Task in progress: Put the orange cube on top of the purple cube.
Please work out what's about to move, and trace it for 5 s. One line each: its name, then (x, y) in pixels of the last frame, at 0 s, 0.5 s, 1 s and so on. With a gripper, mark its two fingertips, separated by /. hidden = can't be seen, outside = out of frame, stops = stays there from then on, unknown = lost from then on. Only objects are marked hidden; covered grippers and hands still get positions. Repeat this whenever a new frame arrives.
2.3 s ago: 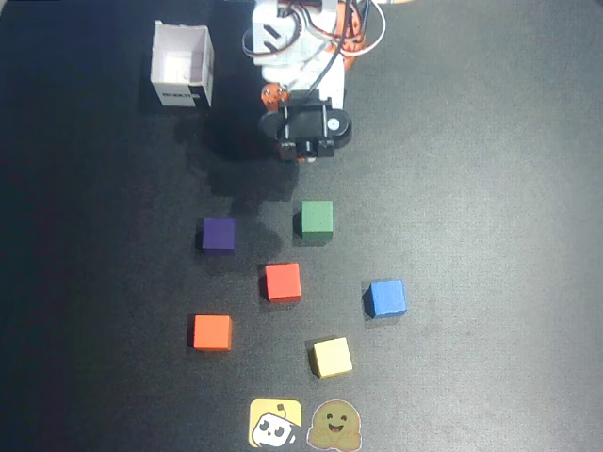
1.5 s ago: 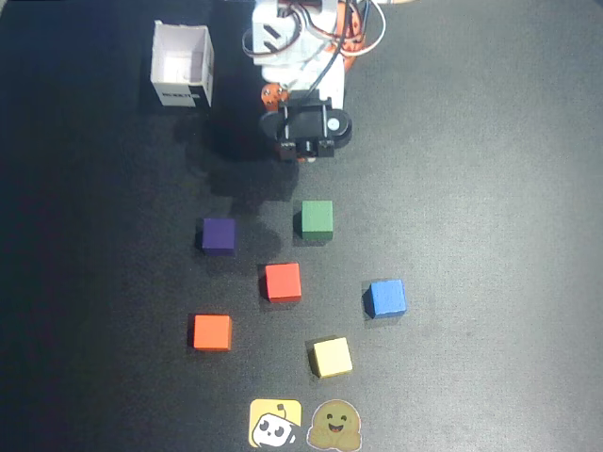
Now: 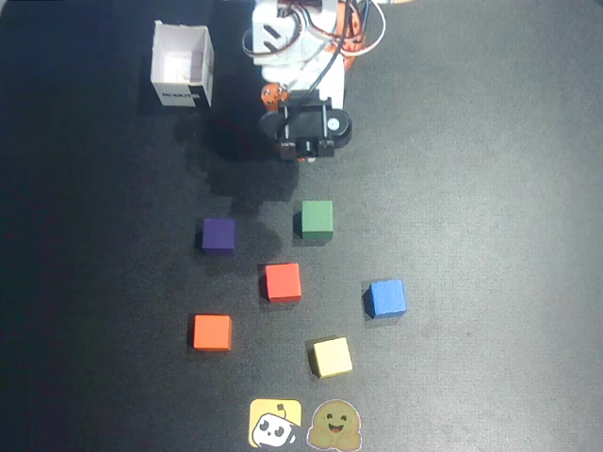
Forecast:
gripper: (297, 168)/(297, 167) (297, 168)/(297, 167) (297, 168)/(297, 167) (297, 168)/(297, 167) (297, 168)/(297, 167) (297, 168)/(297, 167) (297, 168)/(297, 167) (297, 168)/(297, 167) (297, 168)/(297, 167) (294, 184)/(295, 173) (277, 254)/(282, 233)

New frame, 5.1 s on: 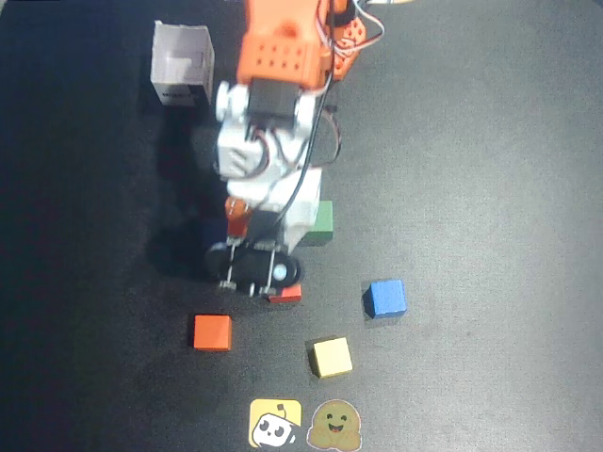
orange cube: (213, 332) (213, 332) (213, 332) (213, 332) (213, 332) (213, 332) (213, 332) hidden hidden hidden (217, 240)
gripper: (270, 266)/(277, 244) (232, 303)/(242, 282) (224, 322)/(228, 299) (218, 329)/(223, 301) (219, 334)/(226, 302) (221, 348)/(230, 317) (225, 356)/(233, 326) (224, 356)/(230, 338) (224, 342)/(230, 323) (227, 294)/(230, 275) (223, 260)/(226, 241)

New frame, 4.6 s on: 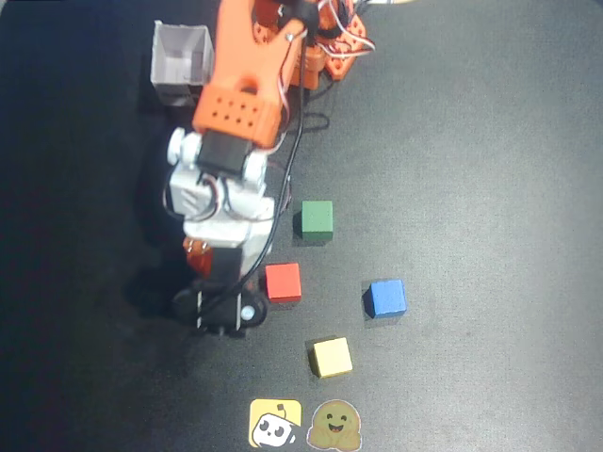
orange cube: hidden (217, 240) (215, 231) (213, 226) (211, 223) (213, 223) (214, 222) hidden (214, 222) stops
gripper: (228, 286)/(231, 267) (219, 255)/(222, 236) (218, 241)/(221, 222) (215, 242)/(219, 224) (214, 243)/(219, 224) (215, 242)/(221, 222) (216, 245)/(225, 217) (215, 245)/(224, 218) (260, 216)/(260, 214) (294, 195)/(294, 194) (301, 183)/(301, 182)

